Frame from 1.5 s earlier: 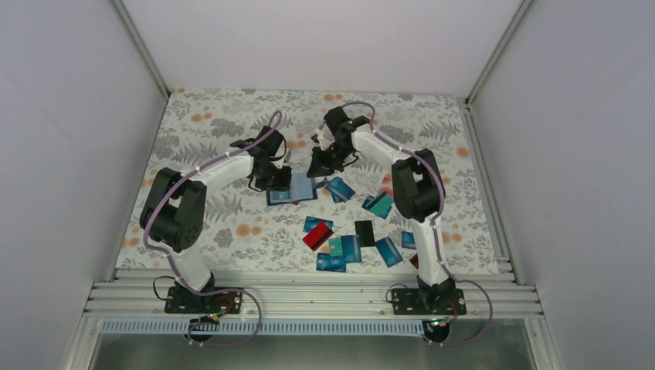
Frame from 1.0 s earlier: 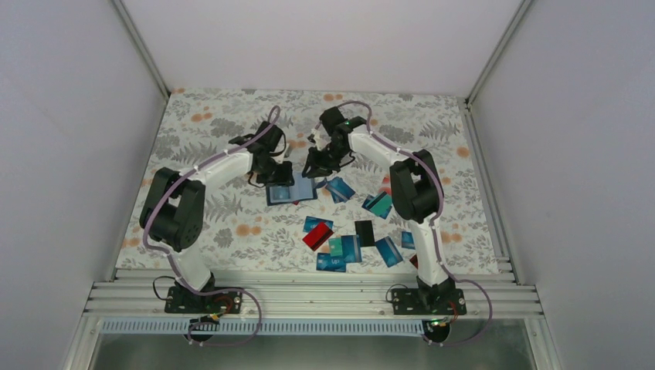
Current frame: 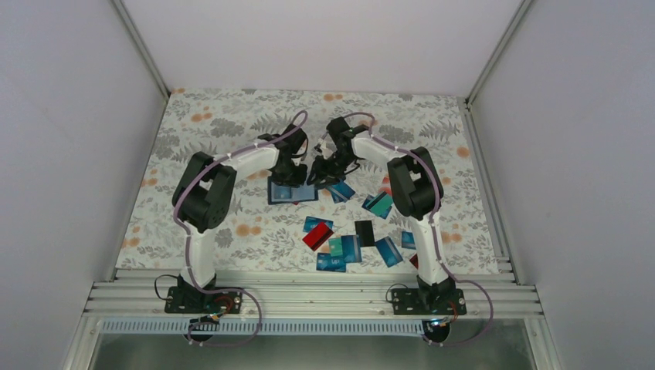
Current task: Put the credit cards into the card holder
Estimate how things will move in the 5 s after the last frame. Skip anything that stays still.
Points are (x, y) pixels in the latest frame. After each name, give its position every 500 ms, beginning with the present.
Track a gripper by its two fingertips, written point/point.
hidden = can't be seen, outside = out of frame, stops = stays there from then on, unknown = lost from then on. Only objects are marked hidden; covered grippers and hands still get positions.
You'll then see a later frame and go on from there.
robot's left gripper: (297, 185)/(298, 185) (296, 184)/(296, 184) (299, 184)/(299, 184) (298, 185)/(299, 185) (283, 172)/(291, 171) (275, 190)/(282, 189) (278, 185)/(285, 184) (297, 170)/(303, 170) (300, 187)/(307, 188) (291, 191)/(298, 192) (281, 185)/(288, 186)
robot's right gripper: (308, 184)/(316, 186) (309, 187)/(316, 189) (308, 186)/(311, 187) (305, 186)/(306, 186) (296, 181)/(297, 181) (281, 182)/(286, 185) (265, 170)/(271, 176) (316, 137)/(323, 141) (320, 178)/(324, 180) (308, 190)/(311, 192) (309, 189)/(313, 190)

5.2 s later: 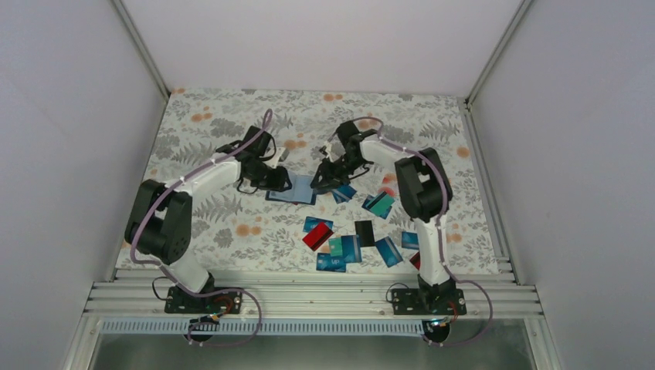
blue credit card: (331, 263) (331, 263) (333, 264) (339, 269) (340, 269) (338, 265) (330, 250) (322, 236) (313, 213) (307, 203) (306, 204)
blue credit card with pale stripe: (351, 248) (351, 248) (351, 249) (350, 249) (350, 249) (349, 247) (345, 242) (341, 237) stops
robot's left gripper: (283, 186)/(291, 187) (315, 221)/(322, 225) (324, 249)/(330, 254) (329, 259)/(335, 264) (333, 261)/(339, 267) (333, 261)/(340, 266) (320, 238)/(328, 242) (304, 203)/(313, 205) (287, 175)/(294, 177) (294, 183)/(296, 185) (305, 194)/(306, 195)
robot's right gripper: (312, 186)/(318, 188) (342, 228)/(354, 233) (343, 258)/(357, 264) (341, 268)/(357, 276) (342, 273)/(357, 281) (346, 275)/(350, 278) (344, 262)/(345, 263) (333, 242)/(334, 243) (322, 210)/(322, 210) (320, 202)/(320, 202) (320, 205)/(320, 205)

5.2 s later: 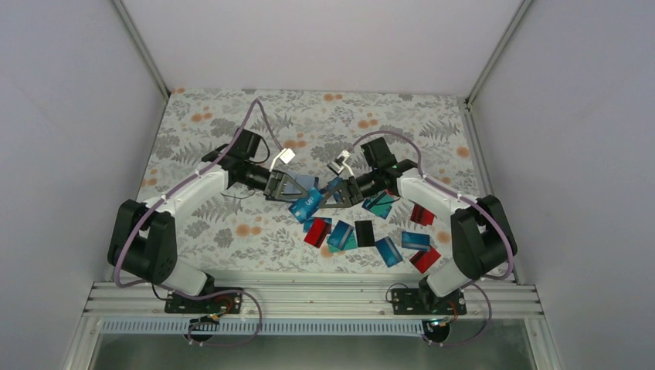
blue credit card: (306, 204) (305, 204) (307, 203) (300, 184) (294, 179) (294, 179) (291, 179) (291, 183) stops
robot's left gripper: (307, 194)/(307, 195) (308, 195)/(308, 196) (307, 195)/(307, 195) (299, 178)/(299, 178) (293, 174)/(293, 174) (292, 173)/(292, 173) (289, 173)/(289, 173) (289, 177)/(289, 177) stops
robot's right gripper: (320, 205)/(320, 205) (320, 204)/(320, 204) (322, 201)/(322, 202) (319, 188)/(324, 191) (311, 187)/(318, 190) (301, 182)/(308, 184) (310, 190)/(314, 192) (311, 193)/(314, 194) stops

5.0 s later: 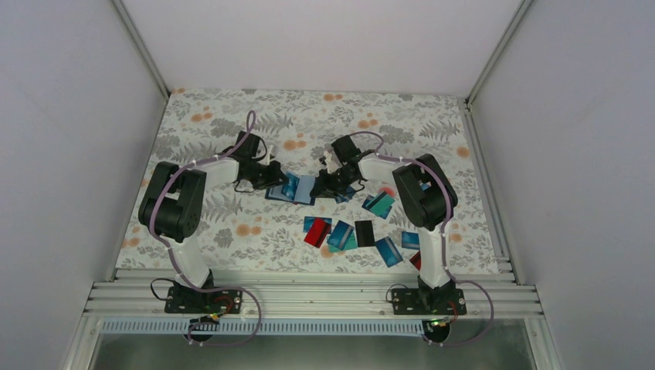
robot's left gripper: (288, 181)/(288, 181) (290, 179)/(290, 179) (293, 179)/(293, 179) (291, 182)/(291, 182) (290, 182)/(290, 181) (289, 184)/(289, 184) (293, 186)/(293, 186) (292, 189)/(298, 187) (289, 188)/(301, 185) stops

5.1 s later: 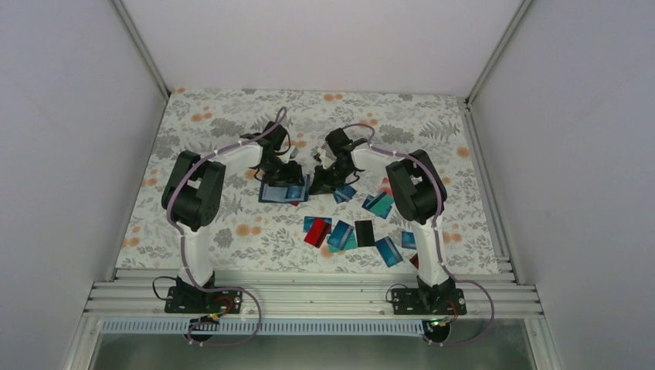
blue credit card: (295, 188) (297, 190) (299, 191) (299, 191) (300, 191) (300, 190) (295, 190) (281, 192) (280, 191) (280, 191) hidden
robot's left gripper: (289, 186)/(304, 185) (291, 188)/(307, 186) (290, 179)/(304, 178) (293, 183)/(296, 183) (293, 191)/(293, 191) (293, 194)/(293, 194) (292, 187)/(292, 187) (269, 169)/(269, 169) (263, 175)/(263, 175) (262, 171)/(263, 171) (296, 195)/(297, 195)
robot's right gripper: (310, 194)/(311, 194) (310, 194)/(312, 194) (315, 192)/(322, 193) (308, 190)/(315, 193) (306, 193)/(312, 196) (301, 191)/(306, 193) (296, 188)/(301, 190) (281, 188)/(289, 191) (267, 184)/(278, 188) (280, 175)/(292, 178) (326, 196)/(342, 198)

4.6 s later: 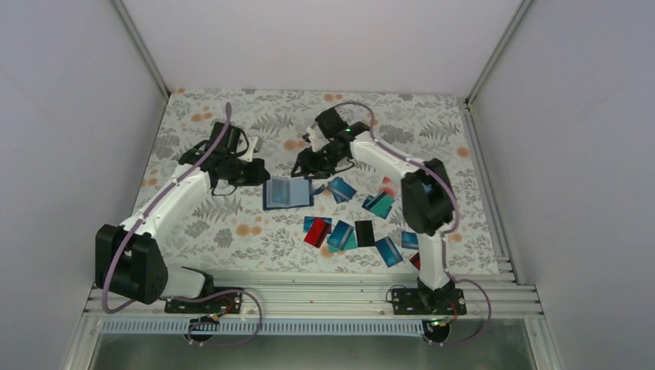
robot's left gripper: (269, 177)/(269, 177) (303, 203)/(305, 204) (309, 222)/(317, 225) (317, 216)/(326, 219) (318, 225)/(326, 229) (309, 235)/(318, 239) (290, 233)/(300, 236) (287, 233)/(296, 235) (296, 230)/(304, 231) stops
robot's right gripper: (292, 175)/(304, 177) (336, 208)/(352, 211) (342, 222)/(358, 226) (348, 231)/(364, 235) (350, 235)/(366, 240) (343, 230)/(356, 235) (315, 214)/(323, 216) (314, 219)/(320, 221) (313, 224)/(319, 224) (314, 227)/(320, 227) (308, 233)/(314, 233)

